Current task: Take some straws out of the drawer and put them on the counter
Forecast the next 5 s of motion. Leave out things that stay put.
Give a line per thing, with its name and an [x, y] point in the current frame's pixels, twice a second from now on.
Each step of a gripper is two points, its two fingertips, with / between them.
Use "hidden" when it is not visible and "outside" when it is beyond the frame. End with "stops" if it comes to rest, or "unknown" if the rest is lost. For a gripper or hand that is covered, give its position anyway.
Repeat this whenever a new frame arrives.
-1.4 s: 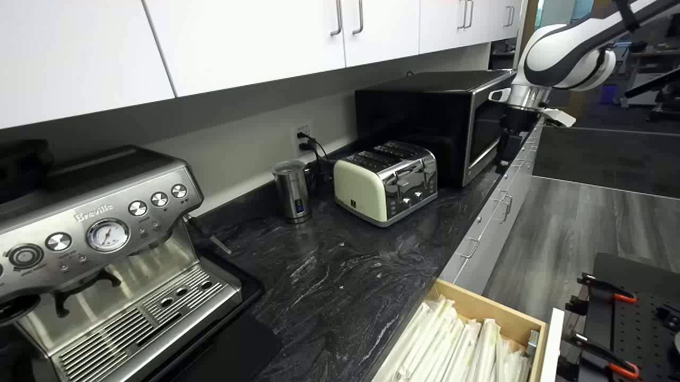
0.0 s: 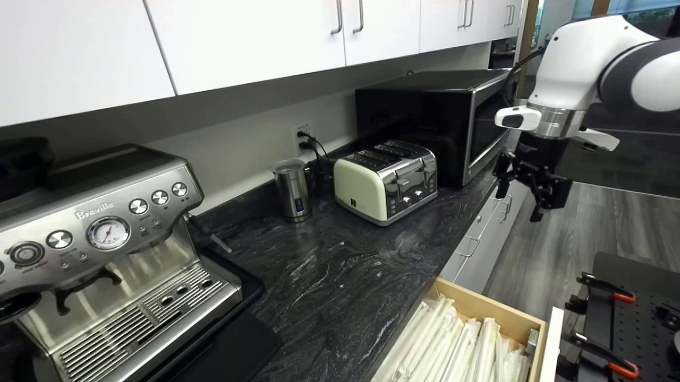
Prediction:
bundle of paper-wrapped straws: [480, 366] [480, 366] [480, 366] [480, 366] [480, 366] [480, 366] [480, 366] [479, 368] [480, 369] [483, 358] [464, 342]
gripper: [500, 198]/[532, 220] [502, 201]/[535, 223] [492, 252]/[546, 283] [482, 305]/[541, 336] [476, 309]/[530, 335] [469, 331]/[513, 351] [469, 348]/[494, 360] [468, 364]/[484, 371] [475, 368]/[480, 370] [482, 349]/[485, 351] [475, 338]/[478, 341]

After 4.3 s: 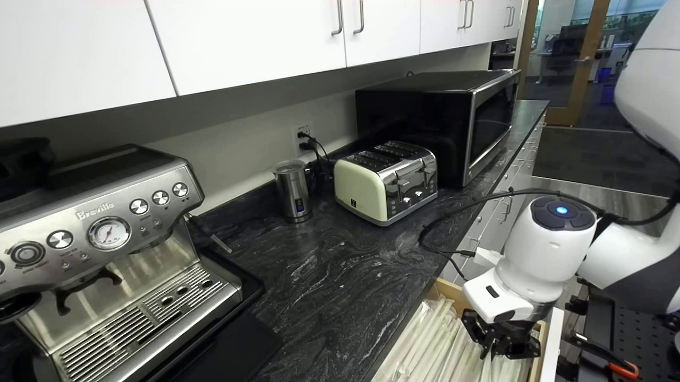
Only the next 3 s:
bundle of paper-wrapped straws: [487, 363] [477, 349] [434, 325] [388, 301] [343, 277] [330, 282] [333, 287]
gripper: [484, 357]/[488, 359] [473, 337]/[477, 339] [463, 330]/[467, 332] [390, 238]/[392, 240] [353, 264]/[355, 265] [338, 270]/[341, 273] [329, 258]/[350, 275]

